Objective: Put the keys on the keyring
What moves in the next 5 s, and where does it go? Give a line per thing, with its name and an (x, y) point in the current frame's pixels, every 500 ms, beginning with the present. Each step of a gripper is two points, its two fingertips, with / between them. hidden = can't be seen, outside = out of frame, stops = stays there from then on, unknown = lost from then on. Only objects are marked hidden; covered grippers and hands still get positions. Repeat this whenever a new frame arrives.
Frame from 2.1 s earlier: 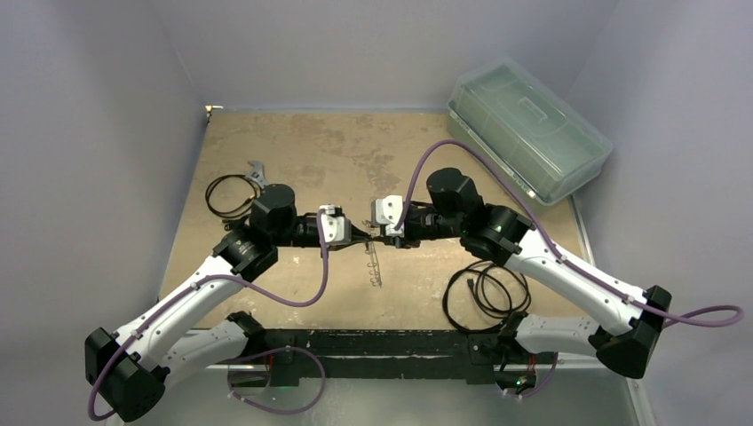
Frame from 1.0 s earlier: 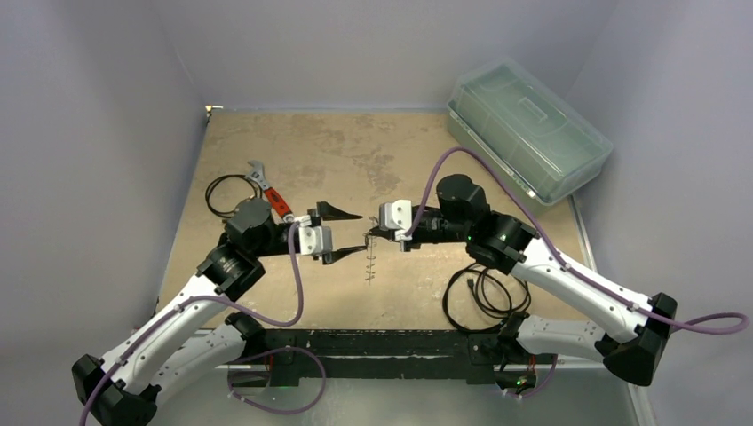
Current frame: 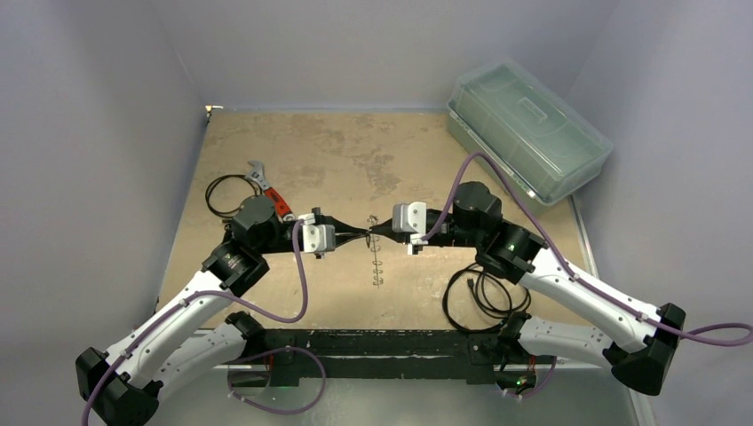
robot's right gripper: (369, 229)/(369, 229) (366, 228)/(366, 228) (365, 224)/(365, 224) (365, 224)/(365, 224) (365, 224)/(365, 224) (368, 230)/(369, 220) (374, 225)/(377, 202) (371, 231)/(371, 215) (367, 235)/(366, 223) (364, 234)/(364, 228) (362, 233)/(362, 233)

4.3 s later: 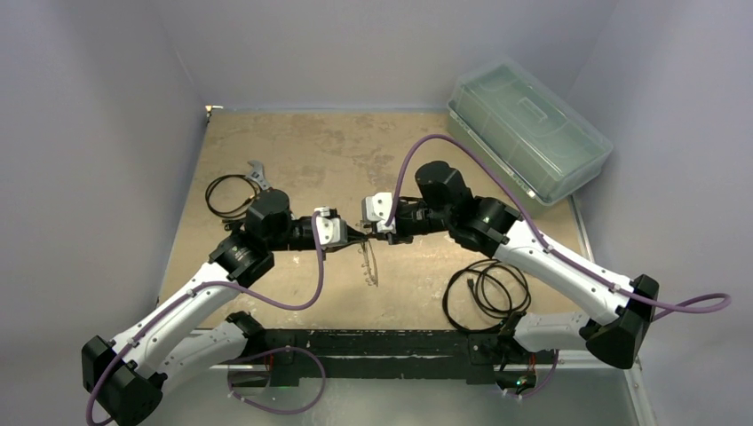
robot's left gripper: (367, 236)/(368, 238) (368, 235)/(368, 237) (359, 221)/(361, 238) (359, 220)/(362, 237) (352, 217)/(356, 235) (360, 228)/(361, 237) (362, 235)/(362, 237) (365, 234)/(365, 240) (357, 222)/(360, 242) (365, 231)/(365, 242) (365, 232)/(365, 241)

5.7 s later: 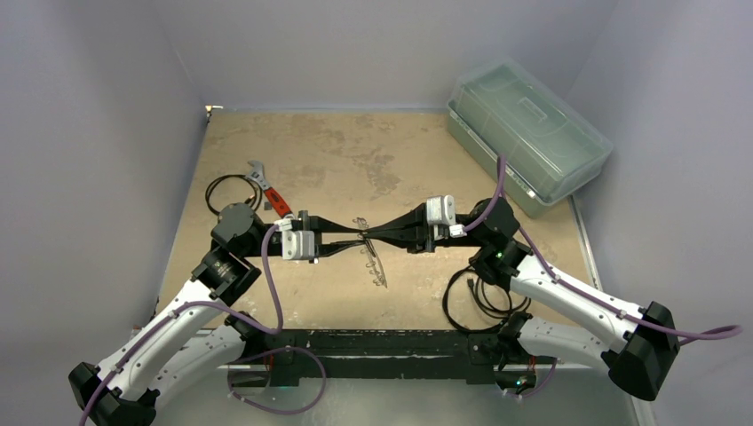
robot's right gripper: (364, 233)/(364, 233) (364, 235)/(364, 235) (371, 223)/(373, 204) (377, 226)/(377, 211) (371, 235)/(369, 223) (366, 238)/(365, 231) (364, 236)/(364, 235) stops

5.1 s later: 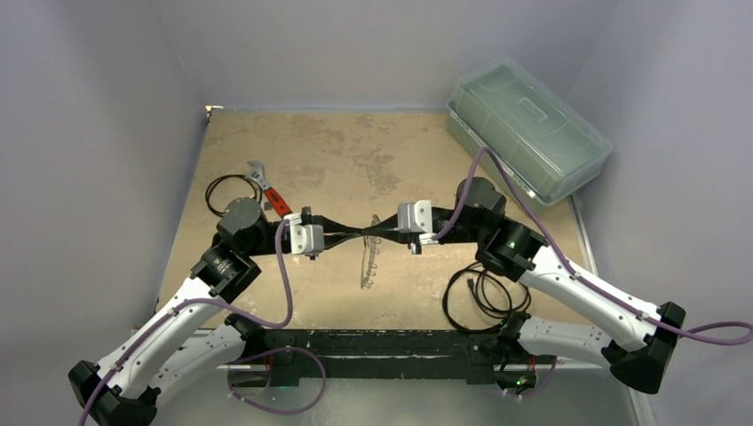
robot's right gripper: (362, 231)/(362, 231) (358, 230)/(358, 230) (360, 230)/(360, 230) (360, 227)/(360, 227) (359, 229)/(359, 227) (371, 227)/(373, 196) (370, 229)/(369, 215) (366, 231)/(365, 222) (361, 233)/(361, 227) stops

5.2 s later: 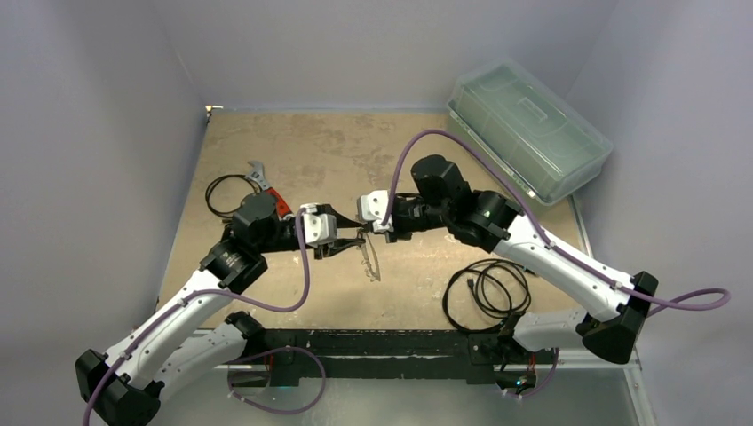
large flat metal keyring with small rings: (369, 249) (366, 243) (363, 239) (358, 243) (361, 244) (359, 233) (371, 239) (367, 247) (360, 247) (373, 228) (391, 206)
key with black tag: (360, 239) (359, 234) (358, 231) (356, 233) (355, 233) (354, 227) (354, 224) (356, 227) (358, 223) (363, 211) hidden
robot's left gripper: (364, 226)/(365, 239) (358, 220)/(360, 230) (361, 223)/(362, 232) (359, 214)/(363, 236) (360, 213)/(363, 234) (362, 223)/(363, 226) (360, 222)/(361, 224) (361, 225)/(361, 227) (362, 222)/(363, 224) (368, 208)/(369, 210) (387, 182)/(388, 184)
robot's right gripper: (362, 229)/(362, 229) (362, 225)/(362, 225) (358, 224)/(358, 224) (353, 226)/(353, 226) (358, 225)/(358, 225) (359, 223)/(359, 223) (364, 215)/(364, 215) (366, 227)/(366, 227) (368, 235)/(374, 213) (385, 216)/(402, 191) (397, 203)/(418, 181)

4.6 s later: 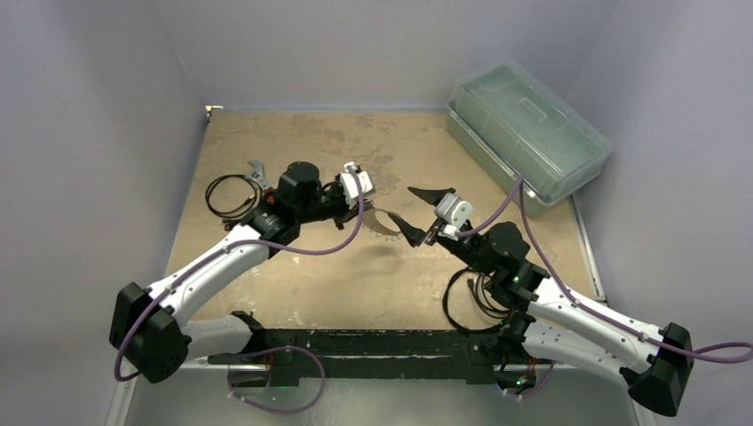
large flat metal keyring with small rings: (379, 221) (399, 199) (404, 212) (398, 230) (395, 233) (393, 234) (392, 234) (392, 234) (393, 234) (398, 235) (404, 235)
key with black tag: (365, 207) hidden hidden hidden hidden hidden (358, 258) (358, 258) (360, 256) (368, 247) (372, 245)
robot's left gripper: (371, 204)/(371, 205) (394, 175)/(395, 177) (381, 209)/(382, 210) (373, 241)/(373, 242) (360, 251)/(361, 253) (353, 245)/(369, 263) (322, 206)/(351, 224) (293, 195)/(327, 208) (285, 193)/(319, 204) stops
robot's right gripper: (389, 212)/(407, 188) (401, 201)/(424, 180) (408, 197)/(432, 178) (406, 198)/(430, 178) (404, 199)/(428, 180) (400, 201)/(424, 181) (388, 202)/(412, 186) (355, 213)/(375, 203) (365, 230)/(377, 225) (379, 236)/(394, 230) (355, 226)/(371, 217)

